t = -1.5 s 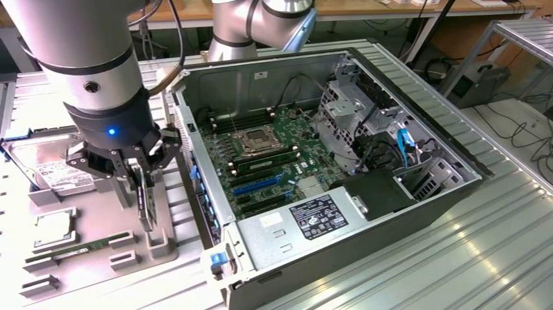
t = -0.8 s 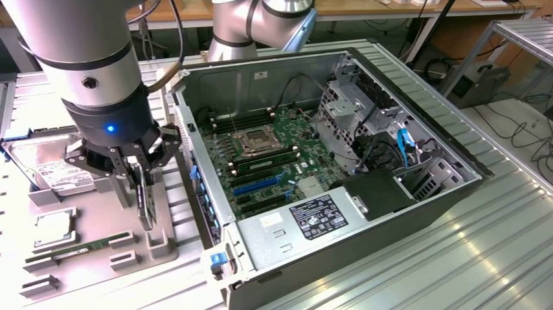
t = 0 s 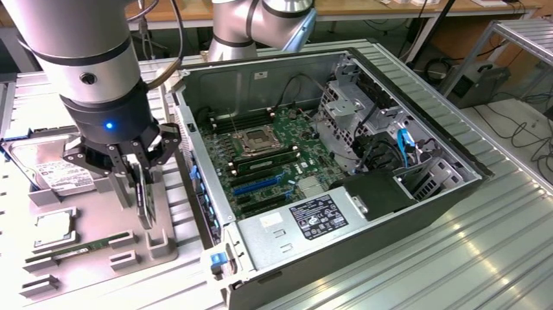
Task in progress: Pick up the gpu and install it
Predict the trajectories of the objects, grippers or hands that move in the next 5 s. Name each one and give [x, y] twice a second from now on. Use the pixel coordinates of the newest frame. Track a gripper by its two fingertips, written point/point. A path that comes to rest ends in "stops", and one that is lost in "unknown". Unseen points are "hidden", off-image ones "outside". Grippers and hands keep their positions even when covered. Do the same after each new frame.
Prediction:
graphics card: [143, 193] [142, 192] [142, 191] [142, 190] [141, 189] [140, 187] [140, 186] [140, 185] [139, 184] stops
gripper: [148, 178]/[136, 180] [148, 177]/[136, 179] [148, 176]/[136, 178] [148, 175]/[135, 177] [147, 174]/[135, 176] [147, 173]/[134, 175] [147, 172]/[134, 174] [146, 170]/[134, 173] [146, 169]/[133, 171] stops

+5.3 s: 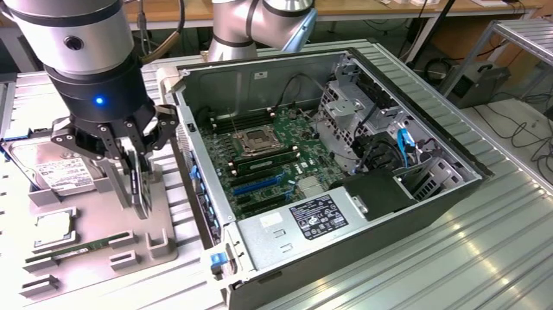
graphics card: [137, 180] [137, 179] [137, 177] [136, 176] [136, 175] [135, 173] [134, 172] [134, 170] stops
gripper: [144, 165]/[131, 167] [144, 163]/[131, 166] [143, 162]/[130, 164] [143, 160]/[130, 163] [142, 159]/[129, 161] [142, 157]/[129, 160] [142, 156]/[128, 158] [141, 154]/[127, 157] stops

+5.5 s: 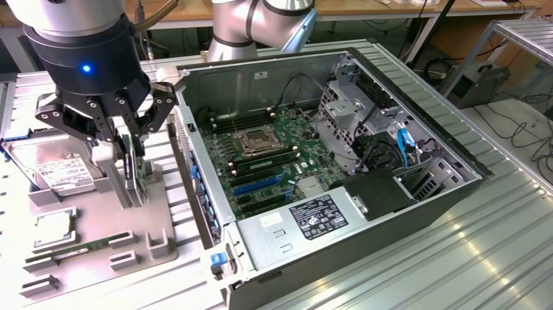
graphics card: [132, 165] [132, 164] [131, 162] [131, 161] [130, 160] [130, 158] [129, 157] [128, 155] [128, 154] stops
gripper: [139, 149]/[125, 152] [139, 147]/[125, 149] [138, 145]/[124, 147] [138, 144]/[123, 146] [137, 142]/[123, 145] [137, 141]/[122, 144] [136, 140]/[122, 142] [136, 138]/[121, 140] stops

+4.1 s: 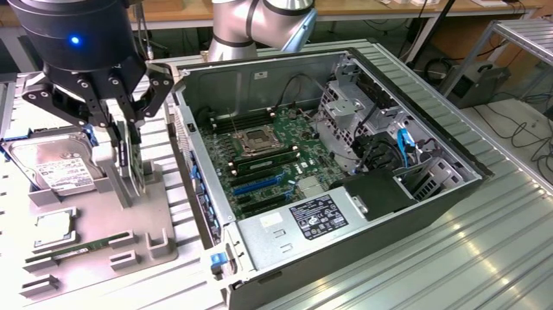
graphics card: [128, 153] [128, 152] [127, 150] [127, 149] [126, 147] [125, 146] [125, 144] [124, 142] [124, 141] stops
gripper: [135, 137]/[121, 139] [135, 136]/[120, 138] [135, 134]/[120, 136] [134, 133]/[119, 135] [134, 131]/[118, 133] [133, 129]/[118, 131] [132, 127]/[117, 129] [132, 125]/[116, 127] [131, 123]/[115, 125] stops

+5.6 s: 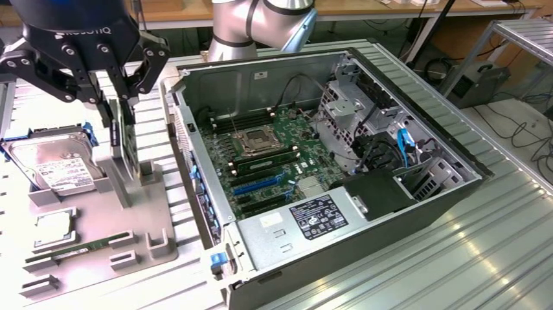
graphics card: [122, 136] [121, 134] [120, 132] [119, 130] [119, 128] [118, 126] [117, 124] [117, 123] [120, 123] [137, 121] [165, 117]
gripper: [129, 117]/[113, 119] [128, 114]/[112, 116] [128, 112]/[111, 114] [127, 110]/[111, 113] [126, 108]/[110, 111] [126, 106]/[109, 108] [125, 103]/[108, 105] [124, 102]/[108, 104] [124, 102]/[107, 104] [133, 102]/[117, 104] [177, 96]/[162, 98]

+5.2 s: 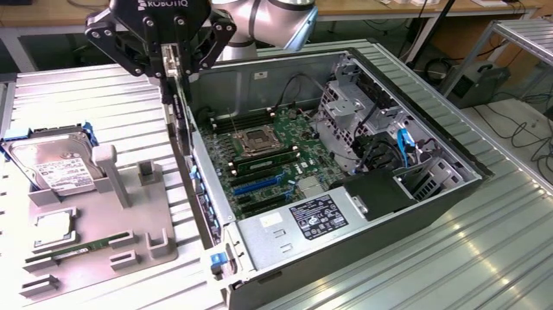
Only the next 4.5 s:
graphics card: [180, 115] [193, 113] [202, 111] [208, 110] [213, 109] [218, 109] [223, 107] [229, 107] [233, 106] [238, 105]
gripper: [192, 94]/[178, 95] [202, 92]/[188, 94] [207, 91]/[193, 93] [212, 91]/[198, 92] [217, 90]/[203, 92] [221, 89]/[208, 91] [226, 89]/[213, 90] [232, 88]/[219, 90] [236, 88]/[223, 89] [240, 88]/[227, 90]

